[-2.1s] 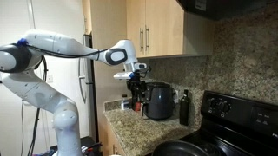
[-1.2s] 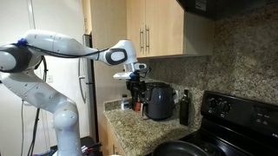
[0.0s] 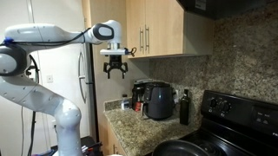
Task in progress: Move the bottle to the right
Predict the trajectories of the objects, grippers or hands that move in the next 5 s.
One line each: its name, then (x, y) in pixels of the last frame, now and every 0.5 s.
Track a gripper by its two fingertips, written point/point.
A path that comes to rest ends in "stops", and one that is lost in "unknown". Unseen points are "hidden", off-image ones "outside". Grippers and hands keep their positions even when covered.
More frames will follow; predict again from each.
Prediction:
gripper: (124, 79)/(111, 79) (118, 72)/(104, 72) (117, 80)/(103, 79) (109, 81)/(96, 79) (103, 85)/(93, 85) (104, 85)/(94, 85) (105, 83)/(94, 83) (104, 82)/(94, 83) (105, 80)/(95, 80) (104, 82)/(94, 81) (103, 86)/(94, 83)

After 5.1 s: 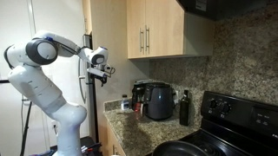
gripper: (102, 86)/(93, 83) (103, 84)/(95, 81) (108, 77)/(101, 74) (110, 79)/(103, 75) (118, 93)/(113, 88) (120, 96)/(115, 92) (127, 97)/(122, 94) (127, 95)/(121, 92) (127, 94)/(121, 92) (125, 94)/(119, 92) (125, 94)/(119, 92)

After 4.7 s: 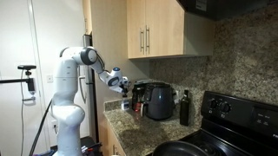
gripper: (125, 94)/(118, 92) (126, 95)/(119, 93) (125, 95)/(118, 94) (122, 97)/(116, 95) (124, 91)/(117, 90) (127, 92)/(120, 91) (129, 96)/(123, 94) (127, 98)/(121, 96) stops

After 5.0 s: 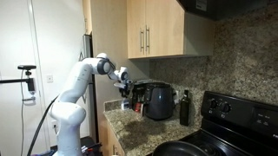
gripper: (126, 97)/(122, 96) (126, 98)/(122, 97) (125, 98)/(122, 96) (124, 98)/(121, 96) (129, 96)/(128, 94) (130, 95)/(130, 92) (124, 97)/(122, 92) (122, 96)/(119, 91) (126, 95)/(122, 92) stops

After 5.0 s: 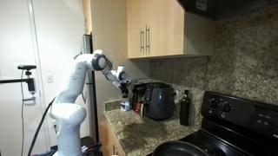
small clear bottle with blue label and black cap: (125, 104) (125, 104) (125, 104) (125, 104) (124, 101) (124, 101) (126, 105) (128, 109) (131, 111) (135, 111) (143, 112)
gripper: (126, 96)/(123, 93) (127, 99)/(124, 96) (127, 99)/(124, 97) (127, 99)/(125, 97) (125, 97)/(123, 94) (125, 97)/(124, 93) (125, 100)/(125, 96) (127, 103)/(129, 99) (127, 103)/(131, 99) (128, 105)/(133, 100) (142, 106)/(148, 102)

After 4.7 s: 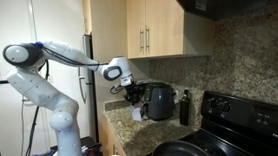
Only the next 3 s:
small clear bottle with blue label and black cap: (136, 111) (147, 112) (157, 112) (165, 113) (176, 117) (186, 123) (189, 124)
gripper: (134, 105)/(139, 100) (142, 107)/(148, 103) (155, 108)/(161, 105) (158, 107)/(165, 105) (172, 109)/(179, 109) (184, 117)/(191, 119) (185, 116)/(194, 119)

